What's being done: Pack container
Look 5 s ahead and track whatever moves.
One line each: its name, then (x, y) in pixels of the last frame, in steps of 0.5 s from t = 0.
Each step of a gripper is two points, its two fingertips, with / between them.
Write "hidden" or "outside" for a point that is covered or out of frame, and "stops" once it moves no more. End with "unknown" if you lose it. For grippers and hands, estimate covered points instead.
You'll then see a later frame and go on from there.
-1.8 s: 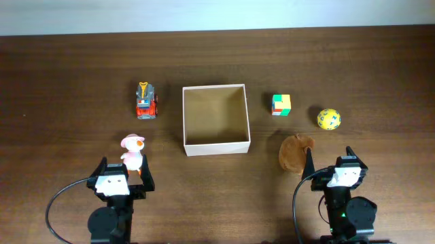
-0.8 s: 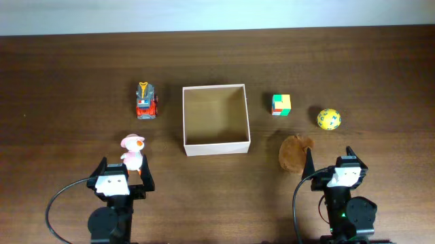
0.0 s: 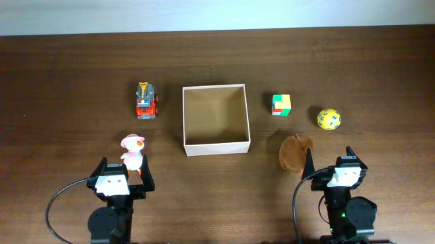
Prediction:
robot's right gripper: (309, 149)/(346, 148) (309, 149)/(346, 148) (309, 149)/(346, 148) (309, 149)/(346, 148) (312, 148)/(350, 148) (328, 130)/(371, 131) (321, 93)/(361, 92) (304, 84)/(340, 87) (284, 84)/(318, 80) (287, 67)/(322, 61) (280, 83)/(311, 80)

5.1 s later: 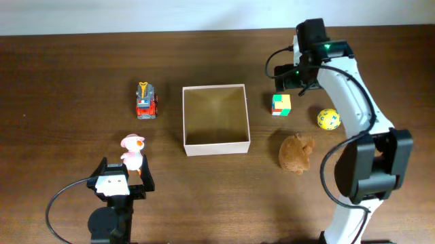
multicoloured puzzle cube: (281, 105) (281, 105) (281, 105) (281, 105) (281, 105) (281, 105) (281, 105) (282, 100) (283, 77) (259, 72) (238, 83)
robot's right gripper: (279, 85)/(310, 83) (276, 87)/(306, 87) (267, 104)/(295, 103) (265, 104)/(293, 102) (265, 109)/(293, 107) (269, 109)/(289, 109) (271, 109)/(287, 109) (272, 103)/(287, 102) (274, 77)/(289, 77) (247, 76)/(263, 74) (228, 86)/(244, 83)

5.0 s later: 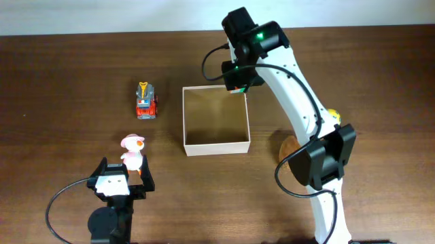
multicoloured puzzle cube: (238, 83) (235, 94) (234, 96) (234, 96) (234, 96) (234, 96) (234, 110) (234, 114) stops
robot's right gripper: (228, 86)/(244, 83) (225, 98)/(241, 94) (224, 100)/(239, 97) (223, 98)/(238, 95) (223, 98)/(239, 96) (224, 99)/(239, 96) (223, 102)/(241, 99) (222, 100)/(240, 97) (227, 106)/(236, 104) (233, 119)/(241, 117) (227, 120)/(231, 119)

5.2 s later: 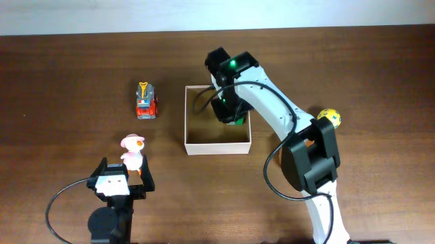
multicoloured puzzle cube: (235, 115) hidden hidden hidden (238, 108) (238, 108) (238, 108) (239, 108) (243, 107) stops
robot's right gripper: (227, 122)/(231, 121) (229, 130)/(233, 128) (233, 125)/(237, 123) (237, 118)/(241, 117) (230, 115)/(234, 113) (214, 106)/(224, 103) (212, 108)/(216, 106) (221, 107)/(225, 104) (229, 105)/(233, 103) (231, 102)/(235, 100) (234, 111)/(235, 111)

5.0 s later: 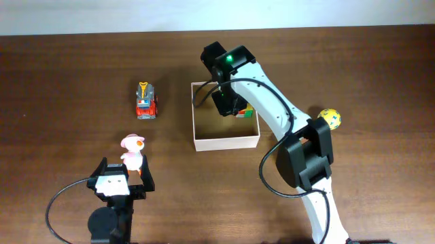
multicoloured puzzle cube: (244, 107) hidden hidden hidden (243, 100) stops
robot's right gripper: (235, 111)/(236, 111) (245, 115)/(245, 115) (243, 114)/(243, 114) (245, 109)/(248, 108) (236, 100)/(239, 99) (239, 104)/(242, 103) (260, 72)/(298, 66) (290, 94)/(333, 88) (290, 121)/(330, 114) (291, 151)/(330, 145) (293, 158)/(327, 163)

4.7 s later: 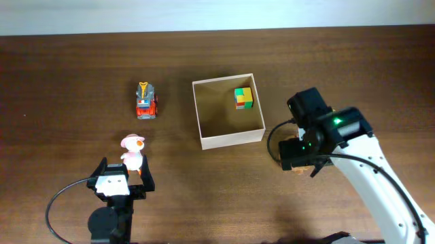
brown plush animal: (296, 154) (296, 154) (296, 154) (299, 138) (286, 126) (262, 116) (244, 108) (244, 111) (245, 113) (245, 116) (243, 113)
robot's right gripper: (287, 161)/(324, 157) (291, 151)/(323, 159) (283, 150)/(313, 162) (292, 151)/(301, 154) (278, 98)/(289, 97) (242, 108)/(247, 105) (242, 111)/(245, 109) (243, 114)/(246, 112) (244, 116)/(247, 115) (242, 118)/(245, 117) (242, 120)/(245, 119)

